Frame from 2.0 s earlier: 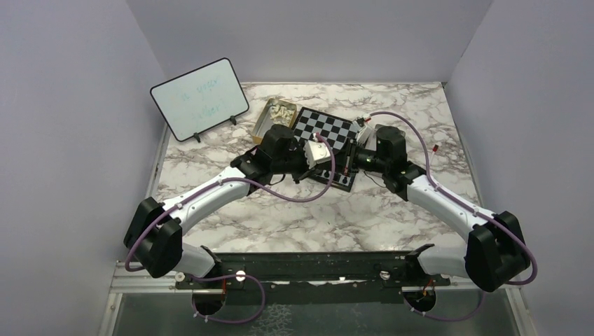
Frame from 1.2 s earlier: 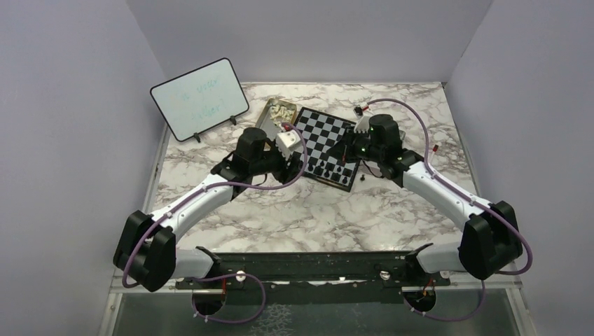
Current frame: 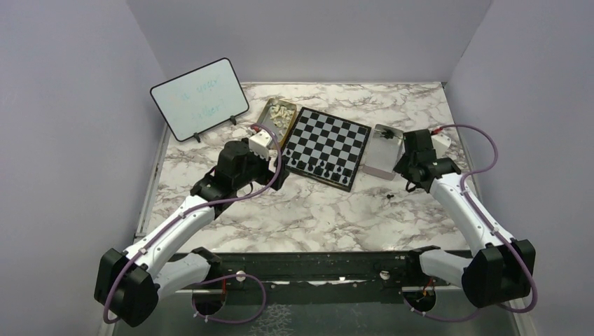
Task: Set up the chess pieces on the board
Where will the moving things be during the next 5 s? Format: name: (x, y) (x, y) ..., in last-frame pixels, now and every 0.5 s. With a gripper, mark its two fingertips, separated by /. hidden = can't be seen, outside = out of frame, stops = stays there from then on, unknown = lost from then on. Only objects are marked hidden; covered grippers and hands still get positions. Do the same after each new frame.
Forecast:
small black chess piece: (390, 196) (401, 196) (396, 190) (390, 193) (392, 196) (392, 196) (391, 196) (388, 194) (373, 179) (369, 156) (369, 147)
robot's left gripper: (267, 159)/(289, 172) (266, 160)/(289, 173) (266, 160)/(289, 173) (266, 160)/(289, 173) (266, 161)/(289, 173) (266, 163)/(289, 175) (266, 164)/(289, 176) (267, 165)/(290, 176) (289, 160)/(304, 163) (338, 148)/(347, 149) (360, 147)/(365, 148)
robot's right gripper: (402, 169)/(416, 177) (402, 183)/(414, 191) (399, 181)/(409, 188) (390, 189)/(398, 195) (391, 192)/(397, 196) (391, 190)/(397, 193) (393, 190)/(397, 192) (388, 190)/(391, 192) (374, 174)/(376, 177) (373, 151)/(373, 154) (373, 140)/(373, 143)

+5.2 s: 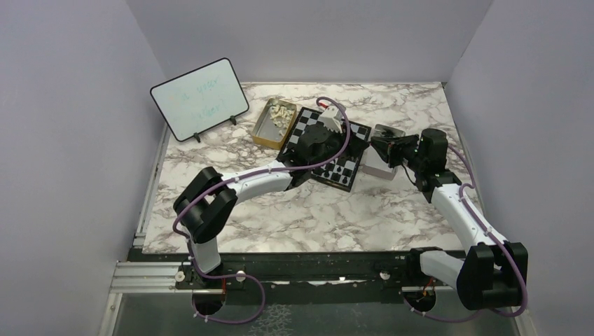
small black chess piece: (369, 142) (370, 141) (371, 140) (372, 139) hidden hidden (297, 155) stops
robot's left gripper: (363, 142)/(368, 143) (366, 140)/(371, 141) (369, 139)/(370, 139) (368, 139)/(368, 139) (326, 138)/(326, 138) (305, 139)/(305, 139) (297, 152)/(297, 152) stops
robot's right gripper: (373, 139)/(373, 142) (373, 137)/(373, 140) (373, 136)/(373, 140) (374, 134)/(373, 146) (374, 144)/(385, 163) (374, 158)/(393, 170) stops

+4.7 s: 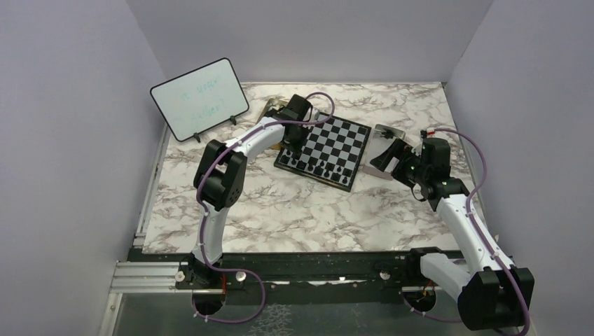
robot's left gripper: (296, 152)/(298, 153) (295, 148)/(301, 151) (290, 135)/(303, 141) (273, 149)/(296, 160) (257, 165)/(281, 176) stops
robot's right gripper: (373, 161)/(392, 173) (373, 161)/(392, 173) (380, 157)/(401, 168) (387, 145)/(402, 150) (384, 139)/(395, 136) (383, 142)/(393, 137) (383, 139)/(392, 134) (381, 138)/(390, 132) (379, 138)/(384, 135) stops

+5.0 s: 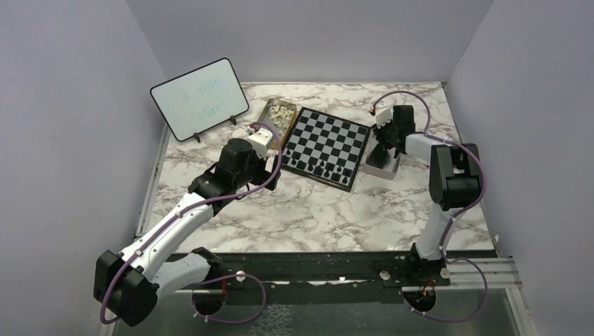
robot's left gripper: (255, 162)/(280, 173) (255, 161)/(280, 173) (255, 161)/(280, 173) (254, 160)/(279, 170) (281, 151)/(299, 155) (309, 150)/(317, 150) (316, 156)/(322, 156) (319, 157)/(322, 156) (320, 157)/(321, 157) (318, 158)/(318, 158) (308, 139)/(308, 139)
robot's right gripper: (380, 142)/(384, 139) (380, 144)/(385, 141) (384, 145)/(385, 145) (386, 133)/(386, 133) (356, 142)/(356, 142) (329, 166)/(329, 165) (325, 167)/(325, 167) (324, 169)/(324, 168) (324, 169)/(324, 169) (325, 168)/(325, 167) (335, 169)/(335, 169)

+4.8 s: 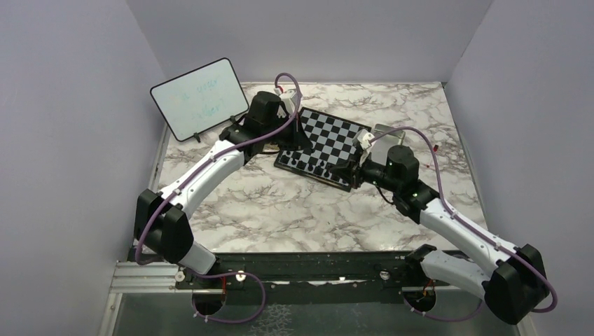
robot's left gripper: (312, 145)/(312, 145) (305, 135)/(305, 135) (310, 151)/(310, 151) (305, 151)/(305, 151) (304, 152)/(304, 152) (302, 151)/(302, 151) (302, 151)/(302, 151) (305, 153)/(305, 153) (306, 153)/(306, 153) (305, 153)/(307, 154) (306, 146)/(311, 148)
robot's right gripper: (331, 168)/(331, 168) (342, 173)/(342, 173) stops

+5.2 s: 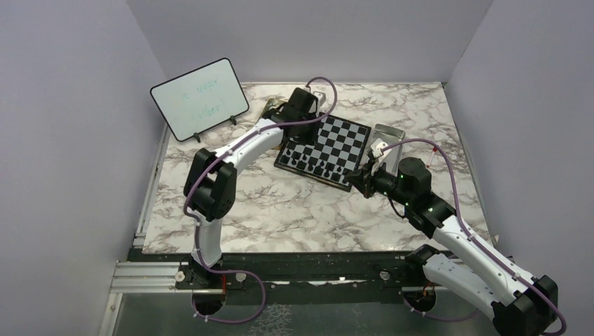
robot's left gripper: (310, 140)/(316, 142) (324, 161)/(332, 161) (323, 171)/(329, 171) (326, 172)/(329, 171) (328, 170)/(329, 169) (328, 167)/(329, 167) (331, 157)/(331, 156) stops
robot's right gripper: (346, 175)/(346, 175) (337, 178)/(337, 177) (330, 172)/(330, 172) (328, 172)/(329, 172) (328, 172)/(328, 172) (329, 171)/(333, 165) (336, 171)/(340, 164) (336, 162)/(340, 156) (333, 160)/(336, 154) stops

